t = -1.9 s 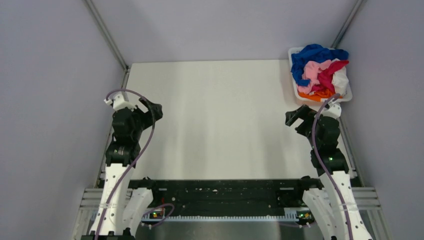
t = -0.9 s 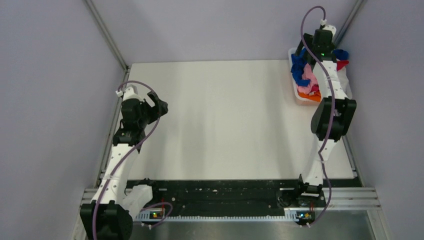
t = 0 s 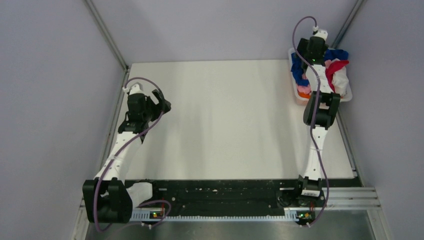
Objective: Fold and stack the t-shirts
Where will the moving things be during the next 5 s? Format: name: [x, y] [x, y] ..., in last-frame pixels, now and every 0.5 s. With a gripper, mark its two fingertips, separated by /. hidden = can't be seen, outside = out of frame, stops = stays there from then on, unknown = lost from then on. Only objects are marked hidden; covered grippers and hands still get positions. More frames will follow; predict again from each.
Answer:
blue t-shirt with panda print: [314, 60] [314, 60] [312, 56] [271, 34] [221, 80] [220, 118] [224, 124] [224, 124] [224, 124] [222, 125] [215, 126]
robot's left gripper: [154, 112]/[169, 103] [155, 111]/[169, 102] [153, 109]/[167, 101] [152, 108]/[166, 99] [154, 110]/[168, 102] [157, 114]/[170, 107] [181, 129]/[195, 123] [186, 131]/[200, 129] [194, 128]/[194, 128] [183, 128]/[183, 128] [177, 120]/[177, 120]
robot's right gripper: [300, 53]/[314, 57] [309, 47]/[310, 48] [309, 41]/[309, 41] outside [226, 1]/[226, 1] [243, 101]/[261, 101] [254, 127]/[270, 131] [255, 137]/[272, 141] [256, 143]/[273, 147] [238, 166]/[255, 164] [251, 148]/[251, 148]

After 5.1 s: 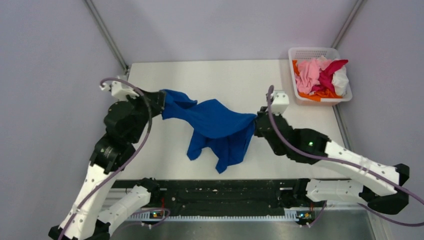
blue t-shirt with panda print: [213, 126] [196, 124] [189, 128] [193, 138] [200, 134] [205, 126] [208, 120] [209, 119] [210, 118] [213, 114] [214, 114]
robot's left gripper: [164, 91]/[164, 91] [107, 65]/[107, 65] [88, 64]/[88, 64] [104, 88]/[104, 88] [110, 78]/[110, 78] [164, 61]/[165, 60] [171, 70]/[186, 64] [168, 88]/[184, 81] [179, 88]/[191, 79] [187, 78]/[198, 71] [179, 80]/[192, 72]
robot's right gripper: [256, 118]/[256, 118] [282, 82]/[282, 82] [277, 80]/[277, 80] [281, 115]/[281, 115] [280, 107]/[280, 107] [269, 86]/[270, 86] [259, 79]/[276, 77] [244, 94]/[260, 94] [246, 94]/[261, 96] [257, 90]/[272, 95] [263, 90]/[280, 94]

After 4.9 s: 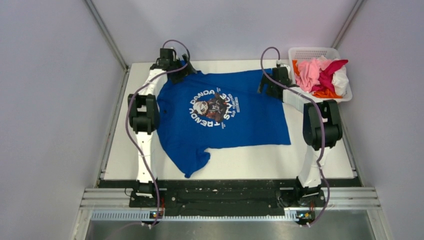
robot's left gripper: [183, 80]/[195, 72] [181, 108]/[194, 100] [178, 112]/[192, 104] [174, 122]/[189, 115] [172, 163]/[185, 157] [184, 166]/[189, 164] [182, 163]/[182, 163] [175, 179]/[188, 173] [171, 152]/[189, 145] [171, 127]/[186, 118] [170, 126]/[185, 116]
robot's right gripper: [261, 90]/[277, 94] [255, 108]/[272, 112] [258, 120]/[274, 125] [249, 114]/[266, 117] [208, 152]/[219, 148] [199, 151]/[205, 149] [205, 153]/[205, 153] [211, 162]/[220, 160] [231, 128]/[247, 129] [261, 119]/[278, 125] [262, 129]/[278, 136]

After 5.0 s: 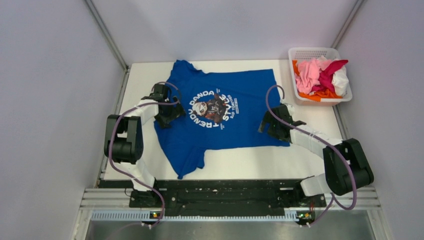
blue t-shirt with panda print: [213, 114] [213, 114] [213, 114] [213, 114] [213, 113] [213, 112] [214, 110] [215, 106] [216, 102] stops
robot's left gripper: [170, 126]/[185, 116] [170, 138]/[187, 130] [174, 177]/[188, 172] [184, 173]/[184, 173] [187, 163]/[187, 163] [189, 157]/[189, 157] [190, 149]/[190, 149] [186, 132]/[186, 132] [184, 114]/[184, 114] [182, 101]/[182, 101] [180, 97]/[185, 96]
robot's right gripper: [262, 129]/[278, 136] [266, 123]/[282, 132] [270, 129]/[287, 137] [272, 135]/[289, 144] [278, 143]/[288, 150] [281, 142]/[284, 144] [282, 139]/[282, 139] [281, 126]/[281, 126] [282, 115]/[282, 115] [280, 108]/[280, 108] [277, 101]/[278, 102]

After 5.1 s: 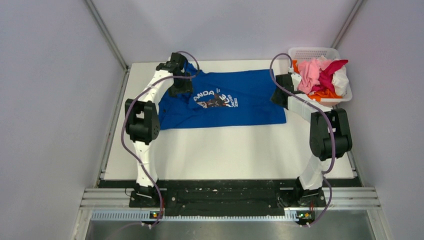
blue t-shirt with panda print: [216, 99] [216, 99] [216, 99] [216, 97] [216, 97] [215, 100] [212, 125] [211, 134] stops
robot's left gripper: [176, 97]/[190, 94] [175, 102]/[191, 97] [187, 102]/[201, 95] [190, 87]/[203, 80] [182, 98]/[196, 91] [180, 110]/[194, 102] [177, 139]/[190, 130] [174, 145]/[188, 136] [171, 149]/[185, 139] [169, 102]/[185, 93] [172, 89]/[187, 84]
robot's right gripper: [276, 99]/[280, 101] [263, 98]/[279, 104] [248, 110]/[263, 113] [252, 111]/[269, 114] [251, 108]/[268, 110] [248, 113]/[264, 117] [249, 138]/[266, 142] [251, 154]/[267, 162] [253, 147]/[270, 153] [253, 128]/[270, 134] [255, 123]/[272, 128]

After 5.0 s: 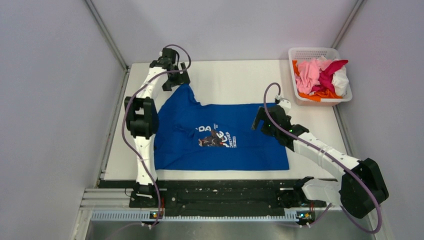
blue t-shirt with panda print: [211, 135] [211, 135] [211, 135] [211, 135] [211, 135] [213, 136] [215, 137] [216, 138] [216, 139] [217, 140] [218, 143]
robot's left gripper: [171, 89]/[187, 84] [175, 81]/[189, 76] [176, 84]/[188, 80] [183, 85]/[191, 85] [183, 86]/[183, 86] [180, 88]/[180, 88] [178, 97]/[178, 97] [177, 99]/[177, 99] [178, 102]/[178, 102] [177, 105]/[177, 105] [168, 114]/[168, 114]
robot's right gripper: [254, 123]/[272, 128] [255, 122]/[272, 128] [255, 121]/[272, 127] [256, 123]/[273, 129] [260, 120]/[277, 127] [266, 96]/[281, 101] [268, 98]/[280, 100] [270, 100]/[278, 102] [274, 103]/[274, 103] [278, 103]/[278, 103] [278, 104]/[278, 104]

